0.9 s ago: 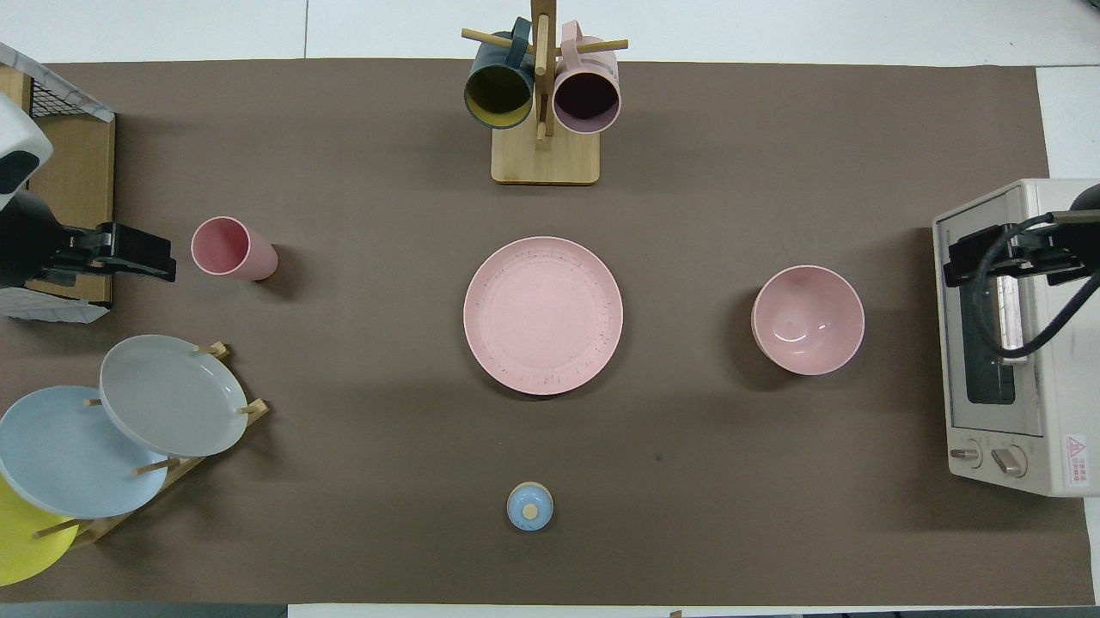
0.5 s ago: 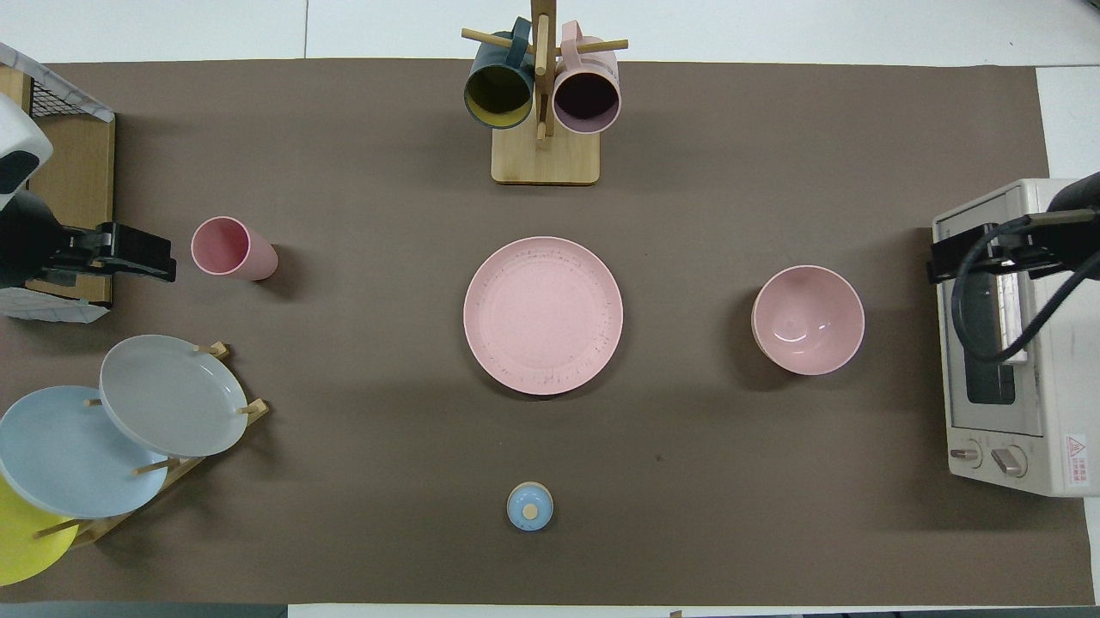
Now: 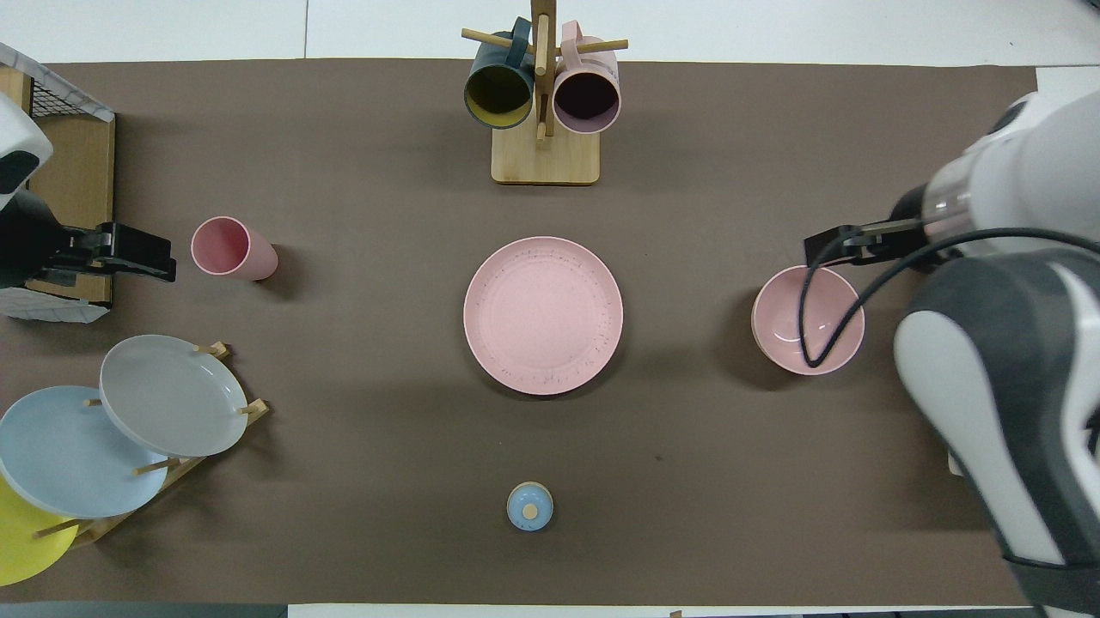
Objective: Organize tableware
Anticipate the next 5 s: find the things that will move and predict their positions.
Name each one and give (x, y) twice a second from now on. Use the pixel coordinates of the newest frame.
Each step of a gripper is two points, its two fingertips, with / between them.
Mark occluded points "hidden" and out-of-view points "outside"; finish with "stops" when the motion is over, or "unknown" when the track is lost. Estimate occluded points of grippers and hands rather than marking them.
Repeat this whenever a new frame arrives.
pink bowl: (808, 319) (808, 319) (808, 319) (809, 317) (768, 312) (559, 294) (548, 297) (545, 302) stops
pink cup: (234, 249) (234, 249) (234, 249) (234, 249) (234, 249) (234, 249) (234, 249) (234, 249) (234, 249) (234, 241) (285, 232)
robot's left gripper: (164, 268)/(69, 273) (164, 268)/(69, 273) (164, 268)/(69, 273) (164, 268)/(69, 273) (163, 268)/(68, 273) (159, 264)/(63, 270) (248, 236)/(178, 243) (271, 235)/(206, 246) (278, 248)/(224, 255) (250, 248)/(247, 249) (331, 210)/(327, 211)
robot's right gripper: (816, 263)/(743, 272) (786, 301)/(727, 310) (770, 316)/(732, 322) (755, 322)/(751, 323) (679, 292)/(675, 292) (497, 308)/(494, 308) (494, 297)/(491, 296) (511, 299)/(484, 297) (670, 223)/(594, 217) (862, 233)/(774, 238) (971, 270)/(883, 277)

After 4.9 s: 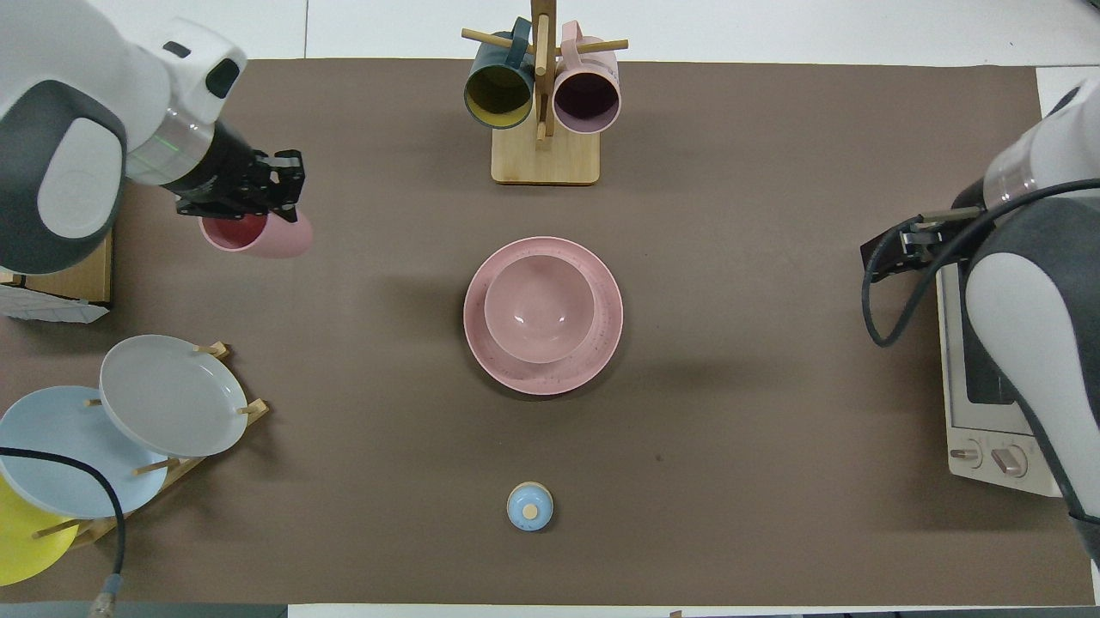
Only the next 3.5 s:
pink cup: (254, 225) (423, 263) (531, 287) hidden (541, 307) stops
robot's left gripper: (286, 211)/(282, 212) (539, 262)/(536, 264) (563, 288)/(560, 290) (564, 299)/(562, 301) (567, 273)/(532, 293) (330, 196)/(250, 240) (165, 256)/(72, 274) (179, 271)/(87, 285)
robot's right gripper: (959, 261)/(871, 270) (972, 274)/(885, 280) (981, 273)/(895, 280) (989, 273)/(903, 279) (991, 273)/(905, 280) (985, 273)/(899, 281) (1003, 272)/(914, 281) (1012, 271)/(922, 279)

